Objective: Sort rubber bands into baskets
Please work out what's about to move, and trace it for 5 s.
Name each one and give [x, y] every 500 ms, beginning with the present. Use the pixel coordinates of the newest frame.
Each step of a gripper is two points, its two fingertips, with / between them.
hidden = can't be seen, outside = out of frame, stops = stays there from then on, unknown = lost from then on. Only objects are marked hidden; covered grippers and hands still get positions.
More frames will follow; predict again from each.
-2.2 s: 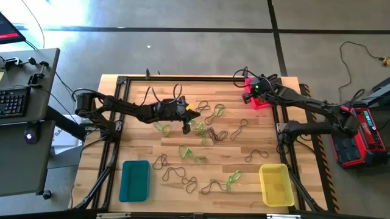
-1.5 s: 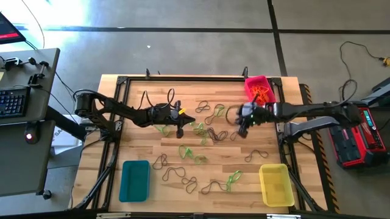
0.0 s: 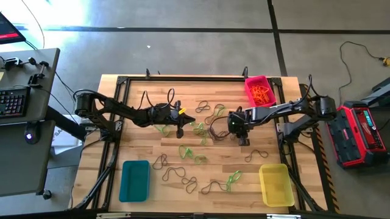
robot's right gripper: [237, 135]/[236, 131] [243, 132]/[243, 132] [245, 133]/[246, 131] [239, 126]/[243, 124] [239, 123]/[240, 123] [239, 128]/[239, 128] [242, 127]/[246, 125] [242, 126]/[242, 126] [243, 126]/[243, 126] [266, 146]/[266, 146] [288, 169]/[288, 169]

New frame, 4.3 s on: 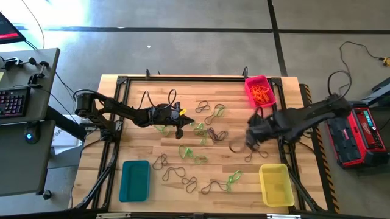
robot's right gripper: [256, 136]/[256, 136] [280, 162]/[280, 162] [288, 174]/[288, 174] [283, 176]/[283, 176] [277, 170]/[278, 170] [275, 167]/[279, 163] [261, 155]/[262, 154] [249, 148]/[249, 148] [258, 147]/[258, 146] [255, 152]/[257, 148] [257, 151]/[257, 151]

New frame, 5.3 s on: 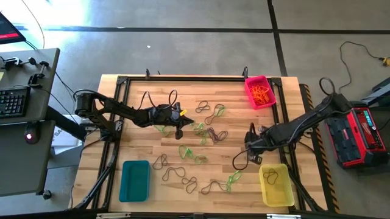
brown rubber band: [256, 155] [259, 155] [271, 165] [278, 174] hidden hidden hidden hidden [278, 178] stops
robot's right gripper: [253, 148]/[253, 148] [257, 151]/[257, 151] [275, 165]/[275, 165] [279, 172]/[279, 172] [284, 177]/[284, 177] [280, 176]/[282, 175] [278, 180]/[283, 177] [261, 172]/[264, 169] [239, 166]/[241, 161] [220, 140]/[224, 134] [216, 139]/[219, 135]

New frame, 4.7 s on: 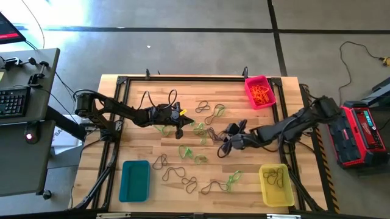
brown rubber band: [213, 134] [212, 135] [212, 135] [216, 137] [236, 151] [249, 164] [261, 176] [267, 181] [268, 180] [270, 180] hidden
robot's right gripper: [219, 137]/[223, 132] [215, 139]/[218, 135] [217, 137]/[217, 136] [222, 134]/[222, 134] [241, 142]/[241, 142] [257, 161]/[257, 161] [279, 179]/[279, 179] [285, 175]/[285, 175] [289, 174]/[290, 174] [280, 174]/[280, 174] [274, 180]/[274, 180]

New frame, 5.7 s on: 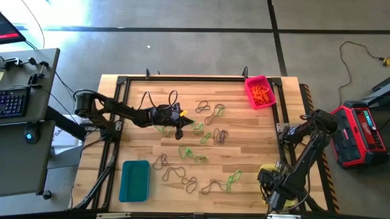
brown rubber band: [160, 161] [160, 161] [160, 161] [160, 161] [160, 161] [161, 161] [170, 154] [181, 145] [192, 136] [197, 135] [202, 139]
robot's left gripper: [193, 122]/[193, 122] [191, 124]/[191, 124] [183, 130]/[183, 130] [170, 146]/[170, 148] [164, 152]/[163, 155] [163, 153]/[162, 157] [167, 154]/[167, 154] [180, 142]/[180, 142] [194, 130]/[194, 130] [197, 130]/[197, 130] [203, 133]/[203, 133]
robot's right gripper: [270, 185]/[272, 180] [262, 183]/[262, 182] [246, 167]/[246, 167] [231, 157]/[231, 157] [231, 156]/[231, 156] [231, 156]/[231, 156] [231, 156]/[231, 156] [218, 149]/[218, 149] [212, 137]/[212, 137] [206, 137]/[208, 132] [204, 138]/[206, 133]

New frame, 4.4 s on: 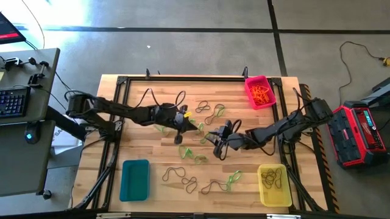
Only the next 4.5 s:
brown rubber band: [197, 134] [201, 138] [204, 142] [216, 153] [237, 167] [256, 173] [271, 178] stops
robot's left gripper: [197, 129]/[197, 129] [202, 133]/[202, 133] [205, 132]/[205, 132] [206, 129]/[205, 133] [205, 129]/[205, 135] [203, 135]/[201, 140] [189, 148]/[188, 151] [193, 147]/[193, 147] [197, 117]/[197, 117] [200, 108]/[201, 112]
robot's right gripper: [206, 137]/[208, 133] [204, 138]/[206, 132] [203, 136]/[204, 135] [211, 141]/[211, 141] [248, 163]/[248, 163] [272, 176]/[272, 176] [276, 176]/[278, 174] [265, 170]/[269, 166] [248, 152]/[251, 147] [234, 141]/[237, 136]

